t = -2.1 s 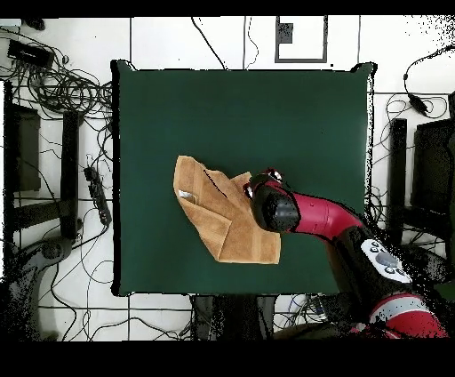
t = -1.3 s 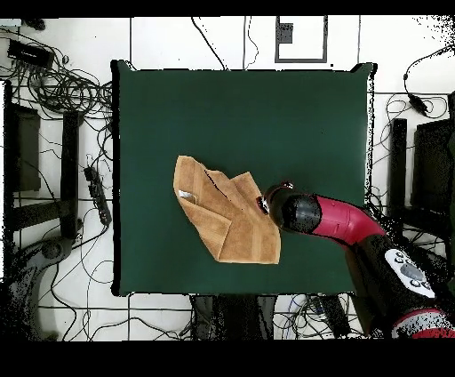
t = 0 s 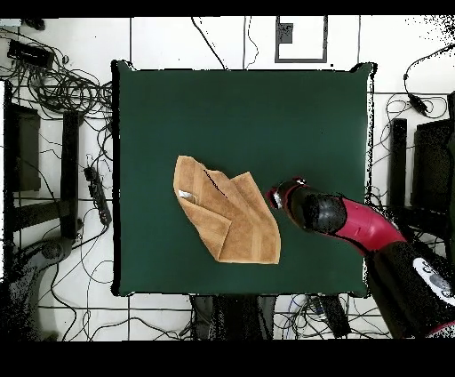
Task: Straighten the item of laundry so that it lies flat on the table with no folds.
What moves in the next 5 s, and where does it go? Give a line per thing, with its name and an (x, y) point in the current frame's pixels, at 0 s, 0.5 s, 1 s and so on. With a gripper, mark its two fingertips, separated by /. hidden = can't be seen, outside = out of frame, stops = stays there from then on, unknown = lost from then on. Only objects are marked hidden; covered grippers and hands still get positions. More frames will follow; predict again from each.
gripper: (275, 187)/(275, 187) (273, 180)/(273, 180) (261, 177)/(261, 177) (253, 182)/(253, 182) (252, 186)/(252, 186) (243, 196)/(243, 196) stops

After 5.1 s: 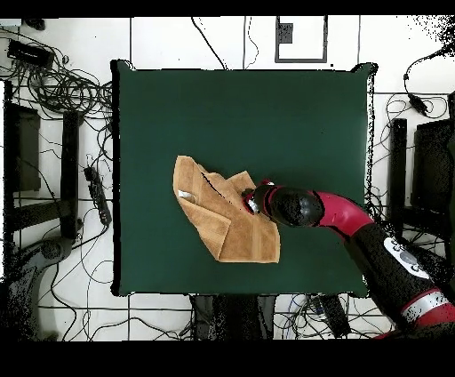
tan towel: (227, 212) (227, 212) (227, 212) (227, 211) (226, 205) (221, 186) (219, 174) (221, 168) (224, 162) (230, 158) (232, 157)
gripper: (243, 193)/(243, 193) (243, 193)/(243, 193) (243, 193)/(243, 193) (242, 192)/(242, 192) (240, 181)/(240, 181) (235, 145)/(235, 145) (236, 136)/(236, 136) (238, 130)/(238, 130) (246, 124)/(246, 124) (267, 124)/(267, 124) (306, 126)/(306, 126)

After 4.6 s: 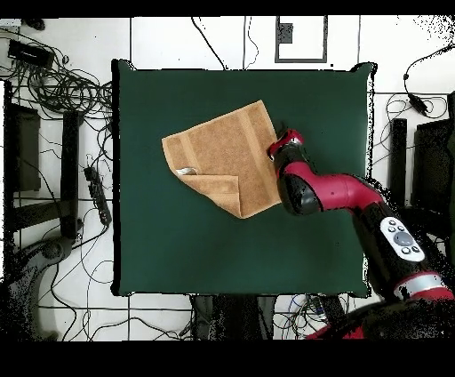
gripper: (272, 124)/(272, 124) (311, 127)/(311, 127) (325, 140)/(325, 140) (298, 172)/(298, 172) (271, 178)/(271, 178) (258, 176)/(258, 176) (242, 182)/(242, 182) (233, 189)/(233, 189) (230, 198)/(230, 198) (234, 201)/(234, 201) (236, 200)/(236, 200)

